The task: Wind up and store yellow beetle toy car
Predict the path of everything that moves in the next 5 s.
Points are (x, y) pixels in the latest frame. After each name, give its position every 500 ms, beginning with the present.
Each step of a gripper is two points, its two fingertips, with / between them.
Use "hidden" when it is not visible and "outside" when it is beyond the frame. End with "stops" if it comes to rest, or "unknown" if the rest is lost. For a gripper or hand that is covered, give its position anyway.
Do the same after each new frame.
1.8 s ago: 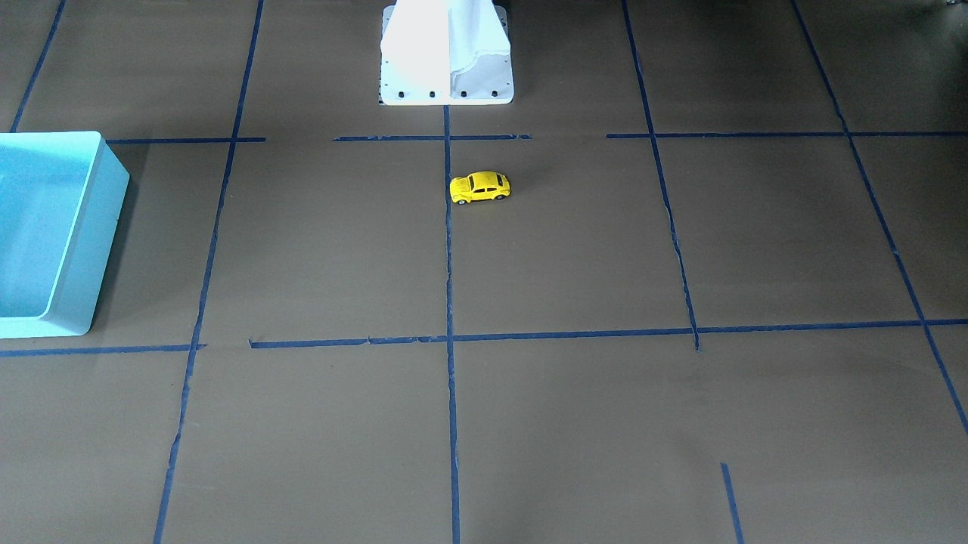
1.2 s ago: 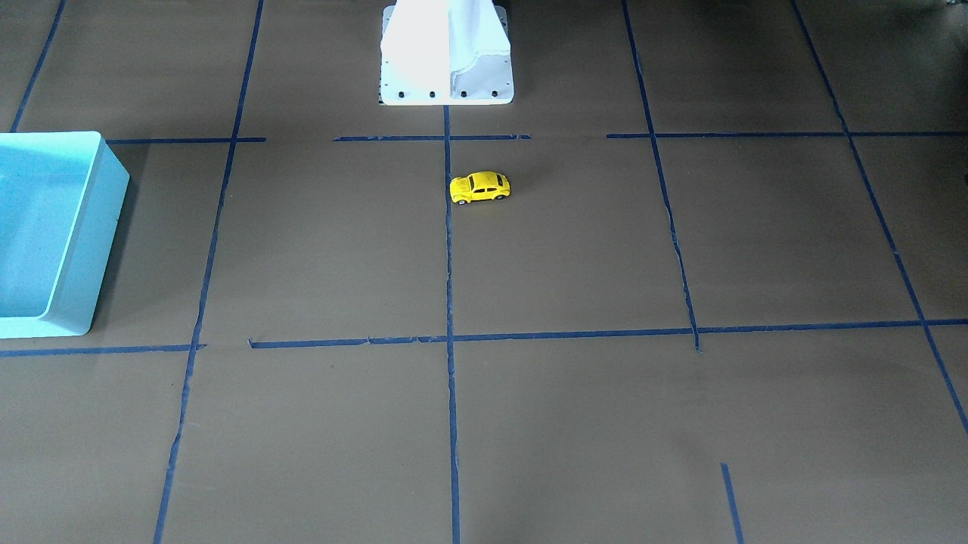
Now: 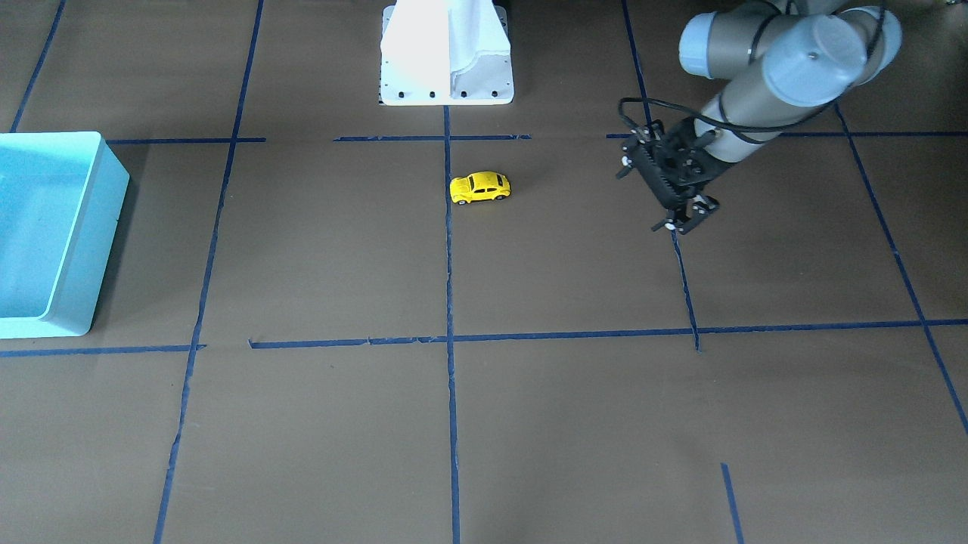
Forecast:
yellow beetle toy car: (479, 187) (479, 187) (479, 187) (479, 187) (479, 187) (479, 187) (479, 187) (479, 188) (474, 196) (459, 217) (444, 238)
robot's left gripper: (659, 226)/(626, 178) (519, 216)/(499, 166) (462, 209)/(442, 159) (440, 193)/(433, 148) (465, 206)/(461, 164) (470, 215)/(465, 174) (468, 212)/(461, 172) (468, 206)/(464, 179) (466, 211)/(462, 189) (448, 232)/(445, 208) (427, 253)/(426, 228)

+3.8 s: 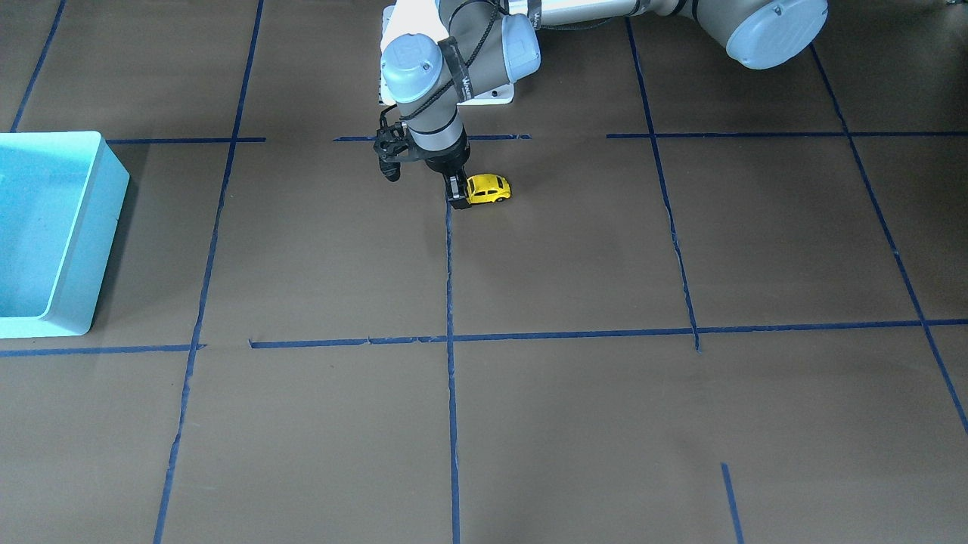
yellow beetle toy car: (479, 189) (464, 210) (449, 231) (439, 245) (442, 246) (444, 246) (453, 244) (466, 240) (482, 240) (497, 240) (500, 240)
robot's left gripper: (467, 206)/(463, 184) (458, 227)/(454, 203) (433, 246)/(431, 221) (422, 258)/(422, 233) (420, 258)/(421, 233) (424, 258)/(425, 233) (434, 256)/(435, 232) (448, 253)/(449, 229) (463, 254)/(463, 230) (479, 256)/(479, 232) (495, 252)/(494, 228)

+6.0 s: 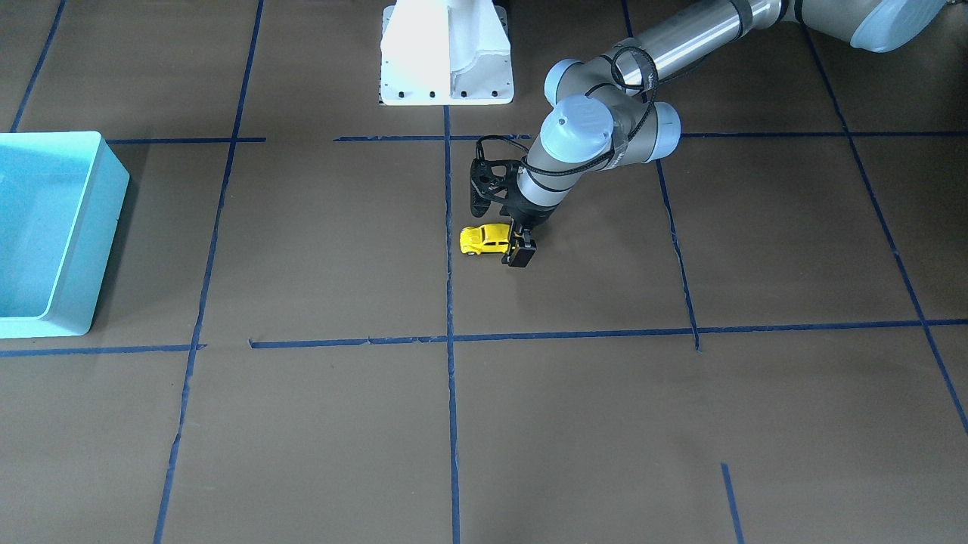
yellow beetle toy car: (492, 239) (362, 244) (233, 250) (147, 254) stops
robot's left gripper: (507, 260)/(505, 217) (506, 261)/(507, 217) (509, 262)/(510, 219) (519, 267)/(519, 224) (554, 291)/(546, 245) (606, 311)/(586, 261) (693, 329)/(660, 280) (851, 328)/(798, 285) outside/(961, 252) outside outside
robot's right gripper: outside outside outside outside outside outside outside outside (91, 191)/(47, 234) (139, 177)/(107, 221) (153, 190)/(135, 234)

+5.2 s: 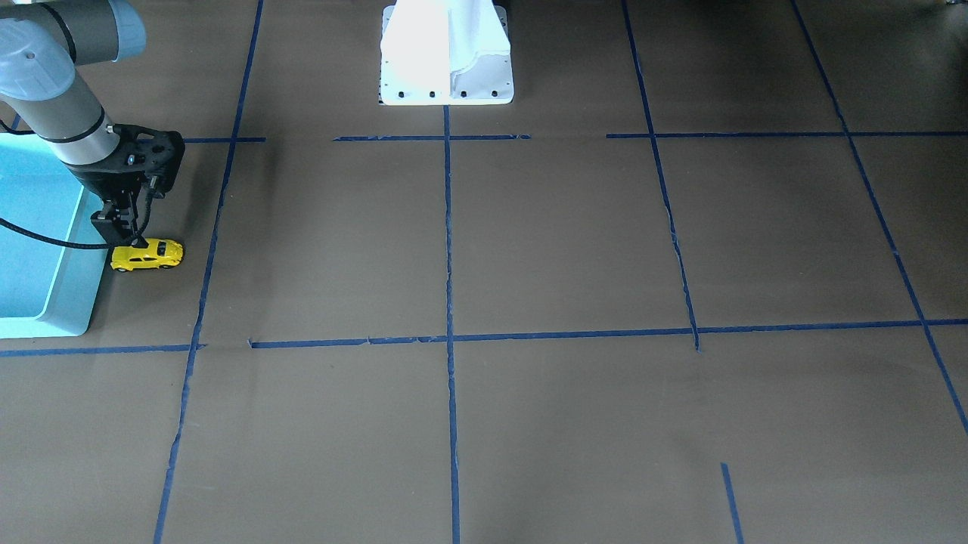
yellow beetle toy car: (147, 254) (147, 254) (147, 254) (147, 254) (147, 255) (147, 256) (194, 243) (265, 221) (333, 202) (397, 186) (445, 178)
robot's right gripper: (158, 200)/(144, 245) (147, 217)/(137, 263) (143, 222)/(133, 268) (144, 225)/(133, 271) (150, 235)/(139, 281) (151, 249)/(145, 272) (156, 236)/(151, 259) (229, 211)/(228, 234) (344, 185)/(347, 207) (424, 164)/(430, 184) (443, 163)/(450, 182)

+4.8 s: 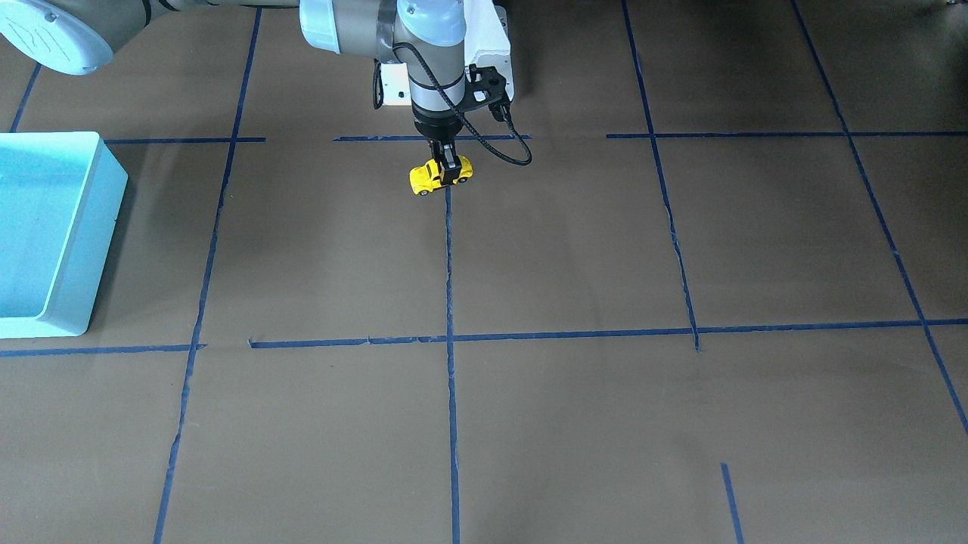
yellow beetle toy car: (440, 175) (456, 184) (472, 193) stops
robot's right gripper: (439, 162)/(446, 181) (450, 168)/(456, 187) (472, 182)/(477, 200) (475, 180)/(481, 201) (480, 164)/(491, 202) (458, 164)/(466, 205) (315, 192)/(302, 240) (72, 220)/(14, 267) outside outside outside

